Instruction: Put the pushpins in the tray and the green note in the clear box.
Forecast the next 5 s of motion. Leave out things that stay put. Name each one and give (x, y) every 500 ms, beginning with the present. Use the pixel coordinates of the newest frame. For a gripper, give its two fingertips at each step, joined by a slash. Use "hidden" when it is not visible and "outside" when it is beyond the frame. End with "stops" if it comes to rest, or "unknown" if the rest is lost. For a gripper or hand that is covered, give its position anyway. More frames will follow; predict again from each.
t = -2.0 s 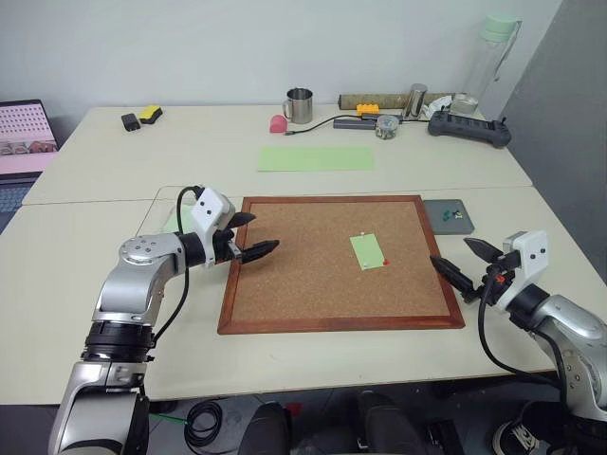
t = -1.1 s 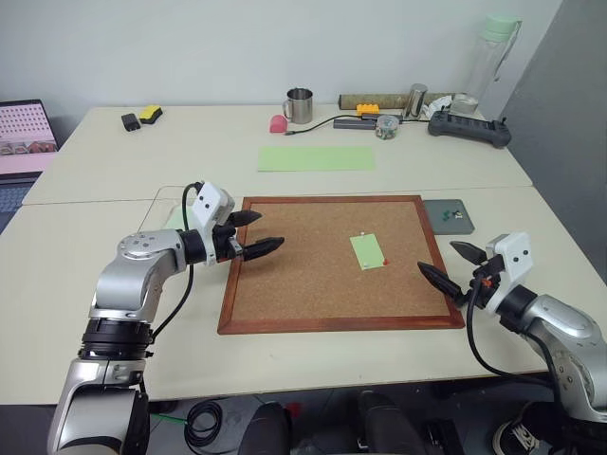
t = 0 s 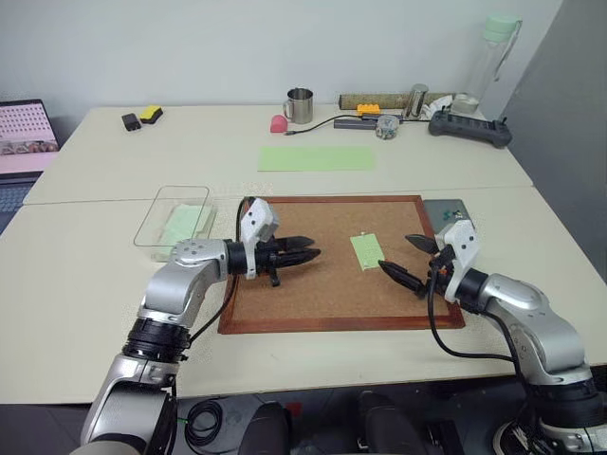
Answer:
white pushpin: (362, 234) (362, 234) hidden (362, 234) hidden hidden hidden hidden hidden (451, 212) (452, 213)
left gripper: (321, 251)/(315, 241) (328, 262)/(326, 260) (334, 265)/(332, 264) (331, 264)/(329, 263) stops
right gripper: (378, 262)/(405, 236) (372, 259)/(398, 237) (350, 227)/(377, 207) (348, 235)/(364, 222) (353, 231)/(356, 228) (357, 229)/(360, 226) (386, 214)/(388, 211) (450, 207)/(455, 201) (420, 222)/(438, 206) (392, 250)/(413, 226) (386, 255)/(398, 241)

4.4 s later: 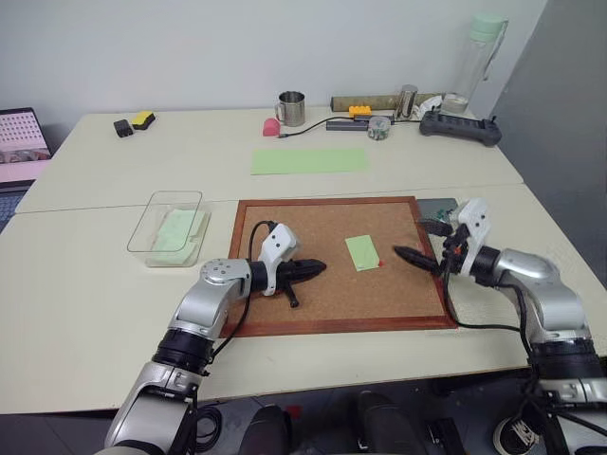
green note: (363, 253) (364, 253) (364, 253) (362, 253) (360, 252) (360, 252) (358, 252) (358, 252) (358, 252) (361, 247) (370, 235)
red pushpin: (381, 264) hidden hidden hidden hidden hidden hidden (452, 225) stops
right gripper: (394, 248)/(416, 223) (387, 254)/(401, 238) (380, 260)/(386, 253) (385, 246)/(388, 243) (423, 215)/(426, 212) (448, 206)/(451, 202) (419, 213)/(437, 203) (369, 249)/(391, 226) (344, 271)/(358, 250) (349, 264)/(356, 251) (360, 249)/(365, 240)

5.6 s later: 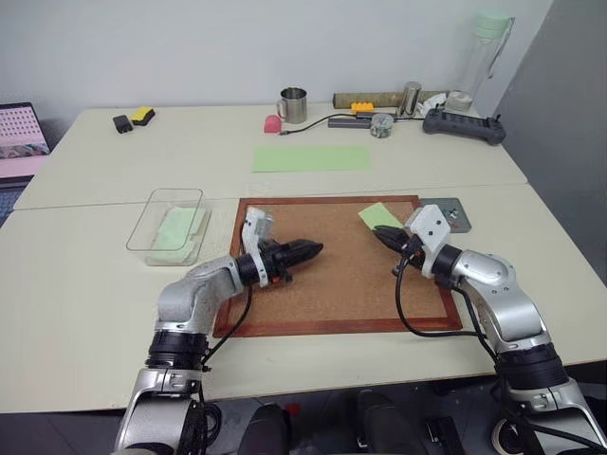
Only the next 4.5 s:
green note: (381, 221) (369, 215) (354, 209) (340, 202) (338, 203) (336, 204) (355, 217) (384, 243) (367, 221) (220, 158)
left gripper: (323, 246)/(319, 244) (330, 225)/(324, 223) (339, 210)/(334, 208) (348, 195)/(344, 193) (344, 199)/(342, 197) (342, 204)/(339, 202) (361, 219)/(359, 217) (390, 246)/(387, 244) (370, 225)/(367, 223) (227, 162)/(223, 159)
right gripper: (373, 231)/(376, 227) (361, 228)/(364, 223) (347, 224)/(349, 219) (332, 220)/(335, 215) (341, 209)/(344, 204) (353, 196)/(356, 191) (400, 188)/(404, 184) (444, 207)/(447, 203) (445, 193)/(477, 188) (361, 224)/(385, 191)

